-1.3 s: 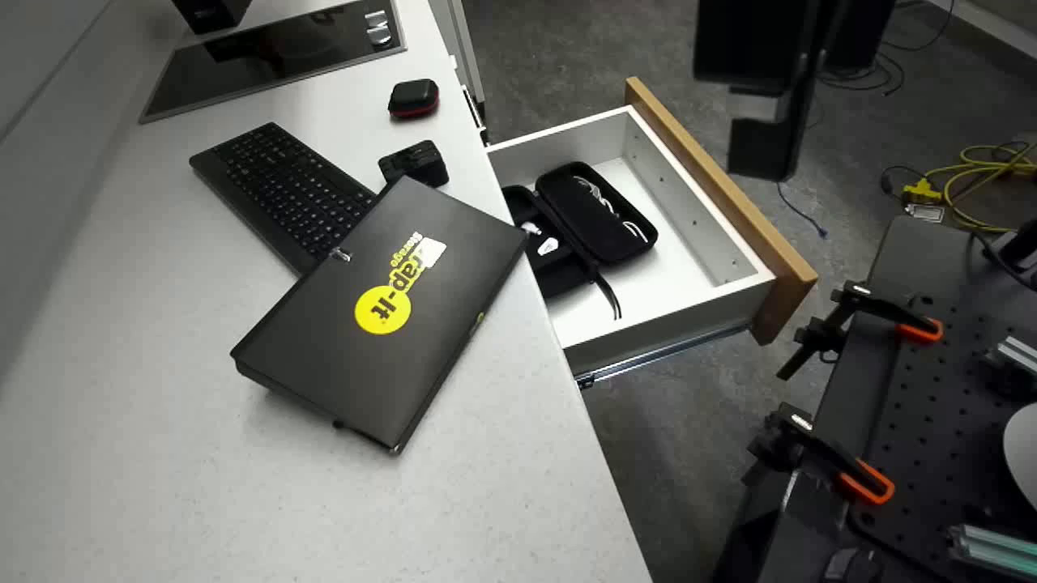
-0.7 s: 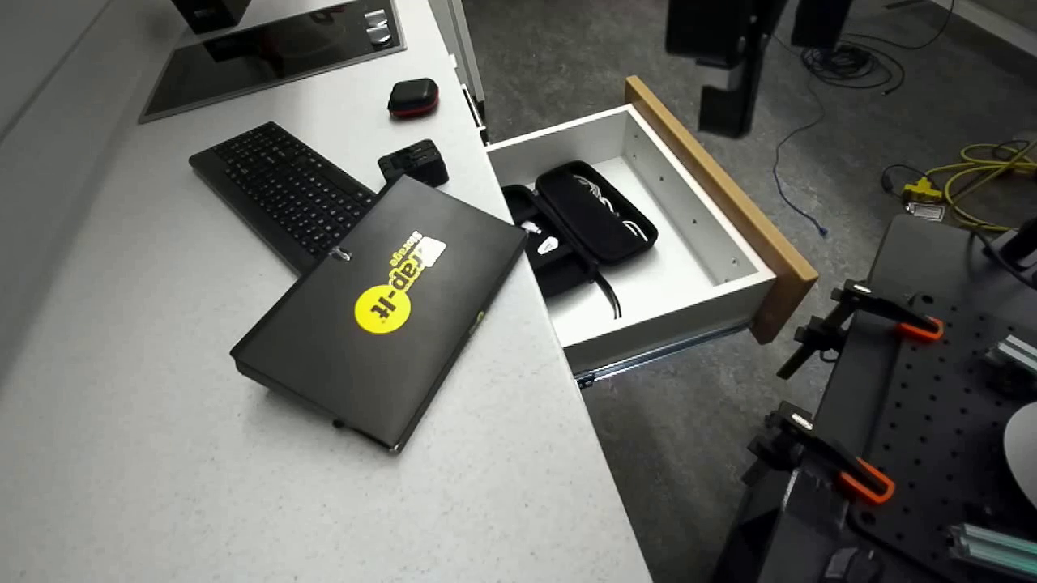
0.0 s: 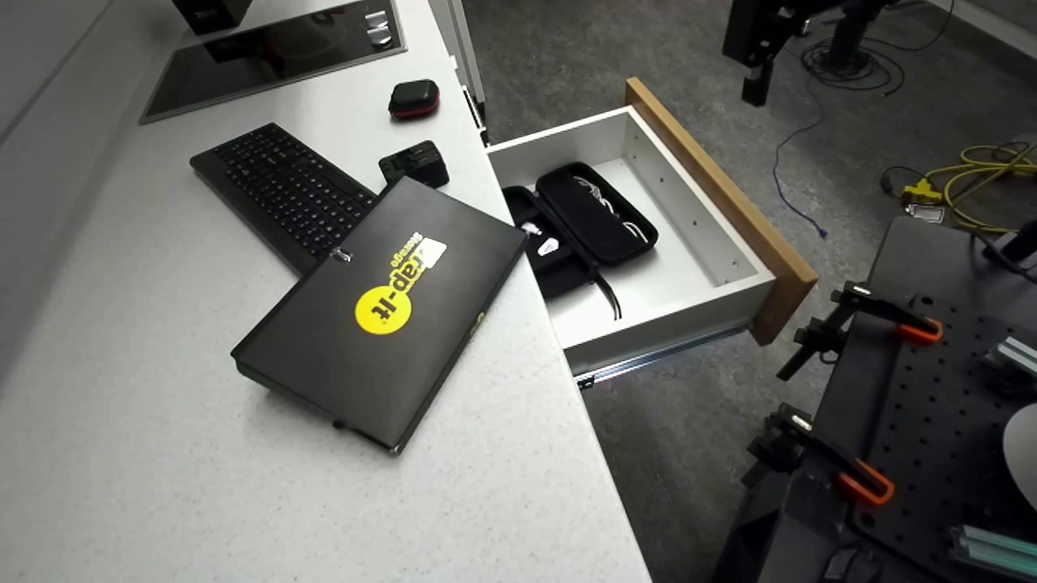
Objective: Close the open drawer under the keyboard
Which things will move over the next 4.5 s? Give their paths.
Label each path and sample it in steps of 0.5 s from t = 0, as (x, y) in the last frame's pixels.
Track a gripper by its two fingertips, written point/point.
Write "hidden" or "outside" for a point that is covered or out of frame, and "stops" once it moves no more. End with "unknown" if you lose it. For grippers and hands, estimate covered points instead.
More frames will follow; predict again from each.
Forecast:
white drawer with wooden front: (629, 230) (629, 230) (626, 231) (608, 236) (590, 241) (557, 250) (475, 274) (466, 277) (450, 282) hidden
black robot gripper: (753, 104)/(836, 68) (744, 107)/(827, 74) (731, 113)/(813, 83) (699, 133)/(774, 112) (667, 153)/(736, 141) (629, 171)/(691, 165) (572, 185)/(632, 174) (569, 190)/(627, 179) (539, 209)/(595, 199) (517, 220)/(574, 209)

